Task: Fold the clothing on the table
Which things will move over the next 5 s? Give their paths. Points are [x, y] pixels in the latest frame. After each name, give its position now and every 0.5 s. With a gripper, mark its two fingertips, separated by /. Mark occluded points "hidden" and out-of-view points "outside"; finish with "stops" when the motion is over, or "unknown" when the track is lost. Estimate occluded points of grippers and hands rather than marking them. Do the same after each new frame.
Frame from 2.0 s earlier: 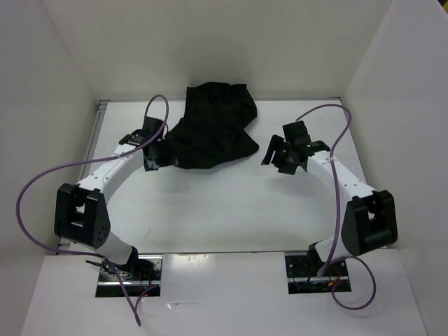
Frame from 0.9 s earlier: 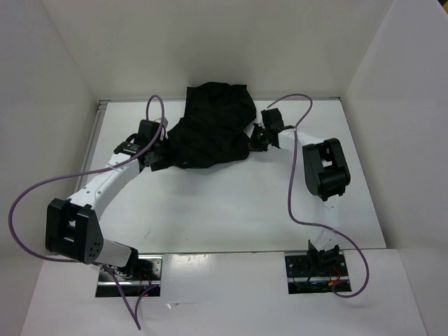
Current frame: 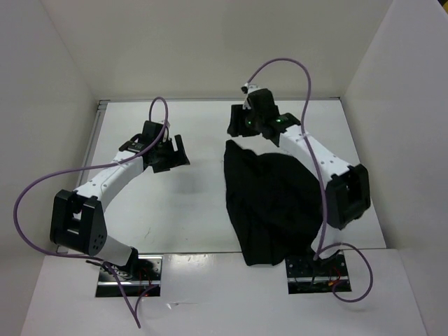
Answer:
black pleated skirt: [273, 201] [272, 200] [272, 200] [268, 196] [222, 197] [231, 200] [236, 201] [236, 201] [236, 201] [236, 201] [236, 197]
robot's left gripper: [170, 168]/[188, 163] [178, 164]/[195, 158] [185, 158]/[201, 153] [185, 159]/[201, 154] [183, 159]/[199, 155] [179, 161]/[196, 157] [196, 136]/[211, 135] [211, 142]/[221, 145] [215, 149]/[222, 152] [216, 149]/[216, 149] [234, 139]/[234, 139]
robot's right gripper: [228, 130]/[240, 129] [242, 137]/[259, 136] [233, 174]/[243, 172] [219, 166]/[219, 166] [233, 147]/[233, 147] [270, 162]/[287, 162] [262, 157]/[280, 159] stops

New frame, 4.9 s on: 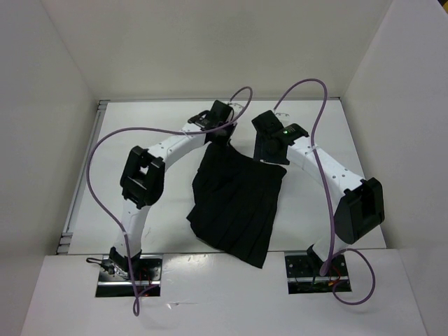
black pleated skirt: [237, 202] [236, 178] [226, 176] [221, 179] [222, 177] [223, 176] [224, 179] [232, 144] [245, 121] [235, 161] [226, 175]
robot's left gripper: [226, 143]/[226, 143] [230, 104]/[230, 104] [194, 135]/[194, 135] [186, 138]/[186, 138] [187, 139]/[187, 139] [186, 144]/[186, 144] [185, 145]/[185, 145] [187, 94]/[187, 94] [186, 88]/[186, 88] [167, 104]/[167, 104] [189, 123]/[189, 123]
robot's right gripper: [261, 159]/[279, 162] [293, 145]/[310, 154] [284, 151]/[300, 160] [264, 155]/[269, 157] [261, 147]/[265, 149] [266, 142]/[270, 144] [264, 143]/[264, 143] [287, 103]/[287, 103] [299, 95]/[299, 95] [323, 116]/[323, 116] [274, 128]/[274, 128]

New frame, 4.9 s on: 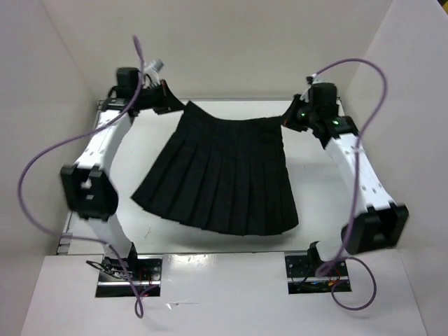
black pleated skirt: [225, 176] [230, 171] [234, 179] [236, 199] [237, 208] [237, 208] [237, 199] [245, 175] [246, 166] [244, 168] [246, 170]
robot's left gripper: [186, 107]/[186, 107] [192, 116]/[192, 116] [187, 140]/[187, 140] [184, 172]/[184, 172] [170, 179]/[184, 177] [198, 177]/[198, 177] [201, 175]/[201, 175] [207, 156]/[207, 156] [205, 164]/[205, 164] stops
robot's right gripper: [279, 120]/[279, 120] [275, 126]/[275, 126] [285, 139]/[285, 139] [278, 187]/[278, 187] [276, 206]/[286, 208] [267, 206]/[267, 206] [263, 204]/[263, 204] [267, 150]/[272, 152] [278, 156]/[286, 158] [281, 169]/[286, 170] [285, 174]/[285, 174]

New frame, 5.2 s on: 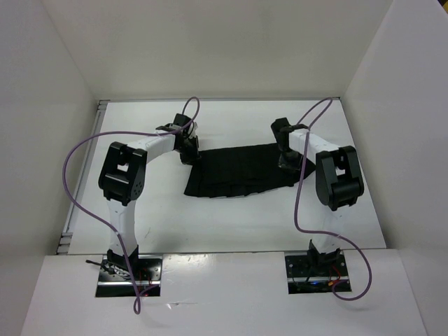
black pleated skirt: [247, 170] [255, 172] [256, 172] [256, 172] [247, 169] [233, 166] [227, 167] [224, 170] [226, 169] stops
robot's left gripper: [201, 165]/[201, 165] [199, 165]/[199, 165] [209, 156]/[209, 156] [225, 177]/[225, 177] [212, 174]/[212, 174] [186, 162]/[186, 162] [186, 163]/[186, 163] [187, 163]/[187, 163] [199, 155]/[204, 155] [227, 165]/[227, 165] [228, 169]/[228, 169]
robot's right gripper: [292, 174]/[292, 174] [302, 177]/[308, 179] [301, 150]/[309, 153] [306, 159]/[314, 162] [310, 154]/[323, 160] [289, 157]/[303, 164] [273, 159]/[285, 168] [263, 171]/[271, 177] [265, 177]/[265, 177] [268, 175]/[268, 175] [269, 173]/[269, 173]

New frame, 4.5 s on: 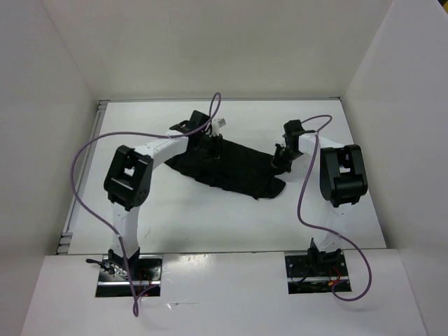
black pleated skirt: [227, 167] [228, 170] [229, 173] [229, 168] [232, 167] [232, 168] [230, 170] [227, 171] [227, 171] [224, 175] [223, 178]
robot's left gripper: [227, 165]/[227, 165] [228, 169]/[228, 169] [244, 179]/[244, 179] [207, 146]/[215, 146] [179, 169]/[179, 169] [202, 174]/[202, 174] [206, 176]/[206, 176] [175, 134]/[175, 134] [223, 128]/[223, 128] [209, 174]/[209, 174] [208, 175]/[208, 175]
robot's right gripper: [268, 175]/[268, 175] [269, 173]/[269, 173] [262, 145]/[262, 145] [261, 145]/[261, 145] [261, 144]/[261, 144] [246, 144]/[246, 144] [215, 157]/[220, 159] [207, 143]/[216, 146] [231, 138]/[231, 138] [243, 138]/[243, 138] [238, 147]/[240, 148]

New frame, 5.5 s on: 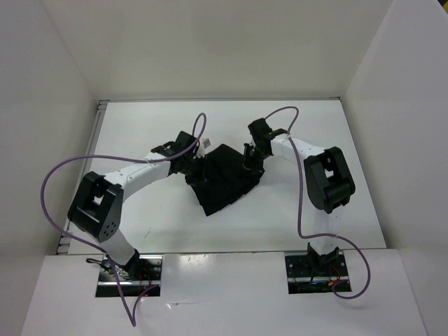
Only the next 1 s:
robot's left gripper: [211, 187]/[211, 187] [210, 206]/[210, 206] [192, 147]/[210, 148]
robot's right gripper: [240, 175]/[241, 176] [244, 176]/[246, 177] [268, 138]/[283, 144]

